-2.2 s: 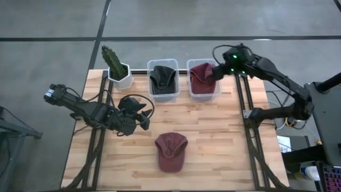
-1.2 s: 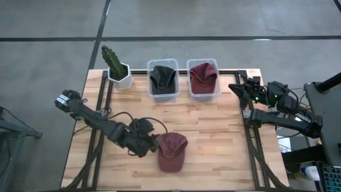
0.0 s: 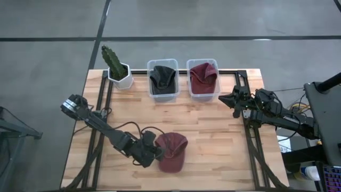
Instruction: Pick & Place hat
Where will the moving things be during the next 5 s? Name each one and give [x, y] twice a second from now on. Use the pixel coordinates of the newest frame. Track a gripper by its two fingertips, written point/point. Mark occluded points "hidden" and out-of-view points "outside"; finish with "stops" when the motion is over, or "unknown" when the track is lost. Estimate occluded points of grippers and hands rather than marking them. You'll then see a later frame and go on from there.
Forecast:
maroon baseball cap: [171, 152] [171, 152] [171, 152] [171, 152] [171, 152] [171, 152] [171, 152] [171, 152] [171, 152] [172, 152] [175, 146]
robot's left gripper: [159, 148]/[164, 150] [157, 149]/[163, 151] [154, 148]/[160, 150] [154, 149]/[160, 151] [154, 148]/[160, 150] [154, 146]/[162, 149] [155, 147]/[163, 149] [155, 148]/[163, 149] [157, 147]/[166, 148] [162, 148]/[165, 148] [166, 144]/[166, 144]

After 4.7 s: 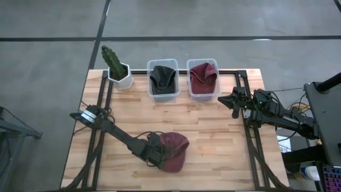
maroon baseball cap: [173, 152] [176, 142] [176, 121] [183, 95] [186, 77] [186, 71] stops
robot's left gripper: [164, 147]/[164, 147] [167, 138]/[167, 138] [167, 119]/[167, 119] [173, 94]/[173, 94] [177, 73]/[177, 73] [176, 71]/[176, 71] [177, 73]/[177, 73] [177, 73]/[178, 74] [176, 73]/[178, 74] [175, 71]/[177, 72] [175, 72]/[179, 74]
robot's right gripper: [217, 100]/[217, 99] [218, 105]/[218, 104] [219, 107]/[218, 105] [216, 103]/[214, 98] [206, 87]/[206, 81] [193, 77]/[195, 71] [192, 73]/[193, 69] stops

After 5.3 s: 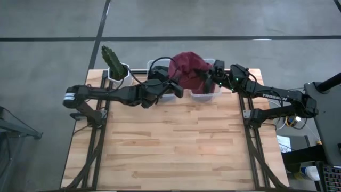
maroon baseball cap: [188, 70] [198, 66] [203, 69] [202, 73] [203, 76] [203, 77] [203, 77] [202, 78] [203, 79] [207, 76] [215, 73]
robot's left gripper: [174, 71]/[180, 74] [163, 69]/[169, 73] [161, 73]/[168, 77] [161, 73]/[167, 77] [160, 72]/[166, 76] [160, 72]/[166, 76] [160, 72]/[166, 76] [160, 72]/[166, 76] [160, 75]/[166, 79] stops
robot's right gripper: [194, 69]/[194, 69] [205, 63]/[205, 63] [211, 66]/[211, 66] [210, 68]/[210, 68] [210, 73]/[212, 72] [213, 75]/[216, 74] [216, 70]/[218, 69] [214, 76]/[215, 76] [211, 77]/[211, 77] [219, 72]/[220, 72] [231, 76]/[231, 76]

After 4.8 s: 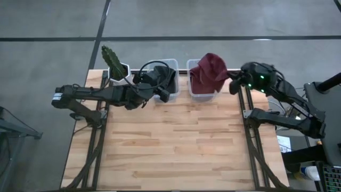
maroon baseball cap: [213, 72] [218, 75] [214, 71] [198, 73] [195, 69] [198, 72] [200, 75] [201, 77] stops
robot's right gripper: [226, 73]/[226, 73] [232, 79]/[232, 79] [219, 72]/[219, 72] [208, 64]/[208, 64] [205, 59]/[205, 59] [209, 65]/[209, 65] [210, 69]/[210, 69] [211, 74]/[212, 73] [214, 67]/[218, 65] [210, 73]/[212, 72] [211, 75]/[212, 75]

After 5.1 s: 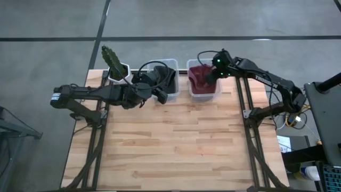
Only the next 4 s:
robot's left gripper: [159, 77]/[165, 81] [159, 77]/[165, 82] [156, 79]/[162, 84] [148, 86]/[152, 91] [139, 93]/[141, 98] [136, 95]/[138, 100] [134, 99]/[135, 104] [135, 102]/[136, 107] [135, 103]/[136, 108]
robot's right gripper: [212, 74]/[213, 73] [218, 70]/[219, 70] [227, 74]/[228, 74] [227, 81]/[227, 81] [226, 90]/[226, 90] [222, 93]/[222, 92] [221, 98]/[221, 97] [218, 97]/[218, 96] [218, 96]/[218, 96]

